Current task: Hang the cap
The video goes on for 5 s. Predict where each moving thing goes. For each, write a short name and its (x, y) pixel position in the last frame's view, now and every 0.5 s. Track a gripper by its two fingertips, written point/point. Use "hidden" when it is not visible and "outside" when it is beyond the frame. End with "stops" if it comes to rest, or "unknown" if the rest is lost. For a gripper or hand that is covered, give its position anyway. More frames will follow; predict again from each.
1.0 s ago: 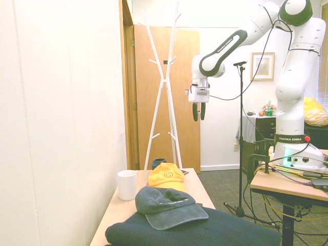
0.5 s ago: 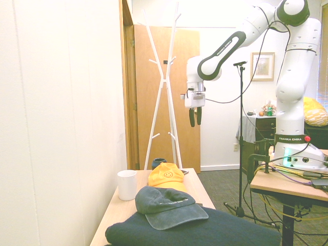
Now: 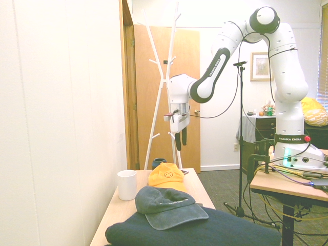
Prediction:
yellow smiley cap: (167, 179) (167, 179) (167, 179) (167, 179) (167, 178) (166, 163) (167, 121) (170, 76) (170, 56) (170, 61) (171, 70)
robot gripper: (179, 151)/(184, 145) (164, 163)/(170, 157) (160, 168)/(165, 161) (160, 169)/(163, 164) (161, 167)/(162, 166) (161, 150)/(163, 148) (164, 105)/(165, 104) (168, 61)/(169, 60) (169, 42)/(170, 41) (169, 49)/(170, 47) (170, 57)/(171, 56)

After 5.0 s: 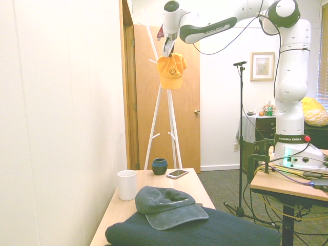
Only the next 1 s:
yellow smiley cap: (171, 70) (172, 73) (174, 80)
robot gripper: (170, 57)/(171, 56) (169, 61)/(173, 53) (172, 70)/(177, 63)

